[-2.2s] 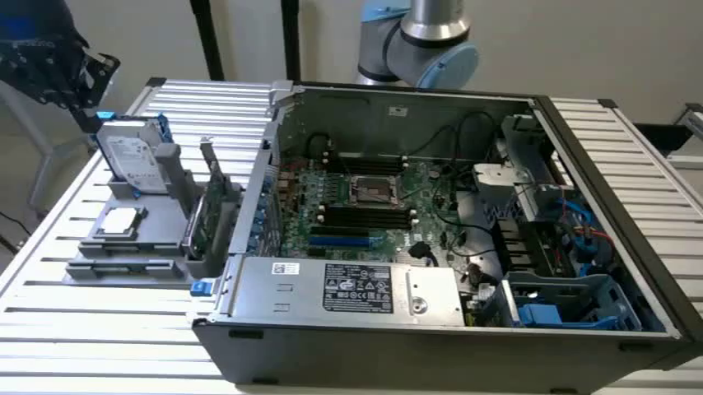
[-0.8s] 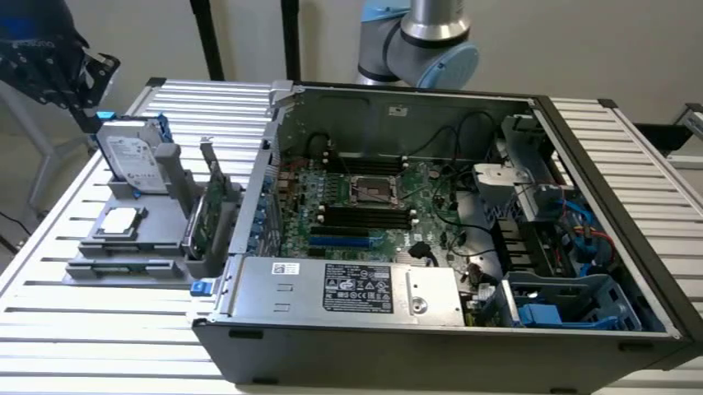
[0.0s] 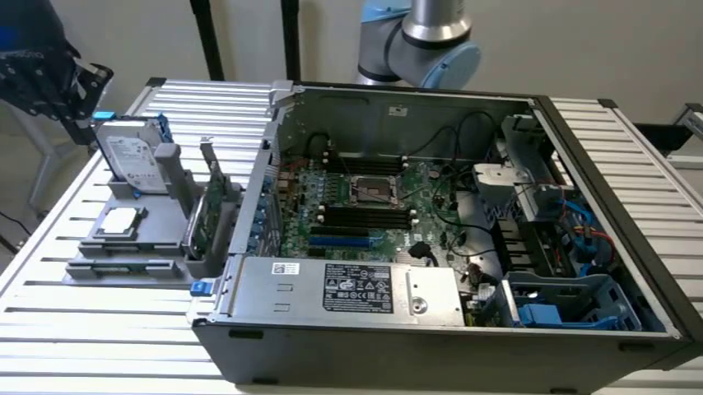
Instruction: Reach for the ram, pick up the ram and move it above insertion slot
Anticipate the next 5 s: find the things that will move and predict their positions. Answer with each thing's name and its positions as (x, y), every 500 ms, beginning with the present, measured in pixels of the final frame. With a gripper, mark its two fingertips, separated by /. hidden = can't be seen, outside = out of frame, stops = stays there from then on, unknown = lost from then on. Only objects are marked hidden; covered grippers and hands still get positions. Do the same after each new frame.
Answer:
gripper: (89, 139)/(88, 139) (88, 147)/(87, 147) (89, 156)/(88, 156) (90, 166)/(89, 166) (90, 176)/(90, 176) stops

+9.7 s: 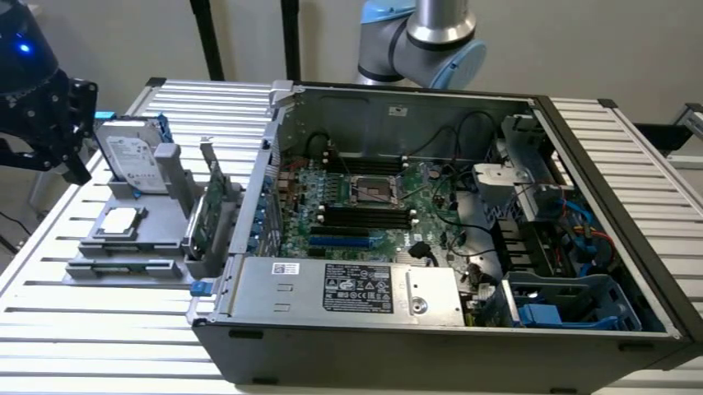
gripper: (84, 181)/(83, 182) (84, 182)/(84, 182) (85, 182)/(85, 182) (87, 182)/(87, 183) (88, 183)/(88, 183) (86, 183)/(86, 183) (90, 177)/(82, 190) (94, 180)/(84, 198) (96, 186)/(87, 204) (98, 193)/(89, 211) (100, 200)/(91, 218)

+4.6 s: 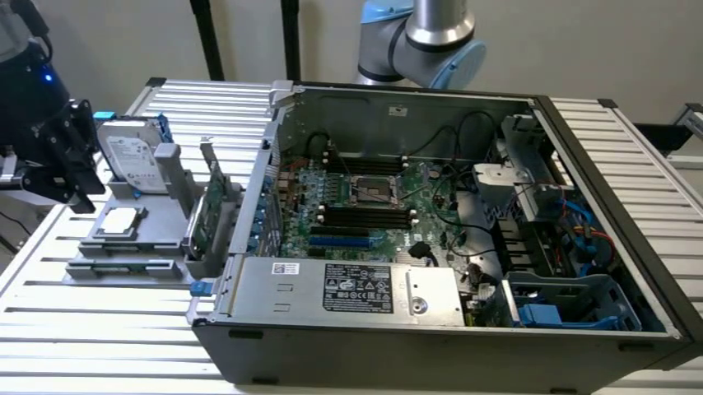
gripper: (99, 195)/(90, 213) (100, 201)/(92, 220) (101, 208)/(93, 226) (103, 215)/(94, 233) (105, 220)/(97, 238) (108, 225)/(100, 243) (111, 229)/(103, 247) (114, 233)/(106, 252) (117, 237)/(110, 255) (120, 240)/(113, 258) (123, 244)/(116, 261)

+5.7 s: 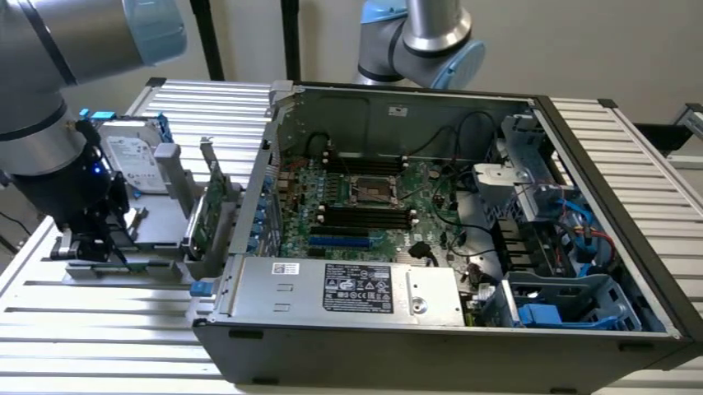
gripper: (126, 249)/(119, 266) (127, 253)/(121, 270) (129, 257)/(123, 274) (131, 259)/(125, 277) (131, 260)/(125, 277) (130, 264)/(127, 274) stops

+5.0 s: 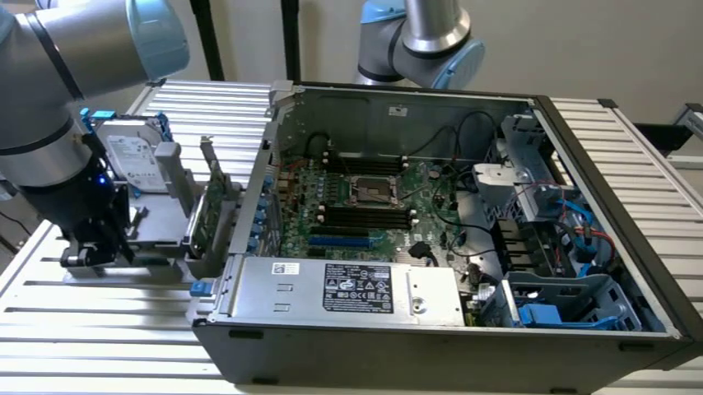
green RAM stick: (118, 261) (114, 254) (109, 246) (104, 237) (105, 226) (112, 214) (123, 200) (136, 188) (150, 174) (166, 163) (179, 160)
gripper: (126, 264)/(126, 266) (123, 259)/(122, 261) (117, 250)/(116, 252) (112, 240)/(111, 242) (111, 228)/(110, 230) (122, 217)/(121, 219) (136, 204)/(135, 206) (151, 191)/(150, 193) (168, 176)/(167, 178) (185, 162)/(185, 164) (208, 158)/(208, 160)

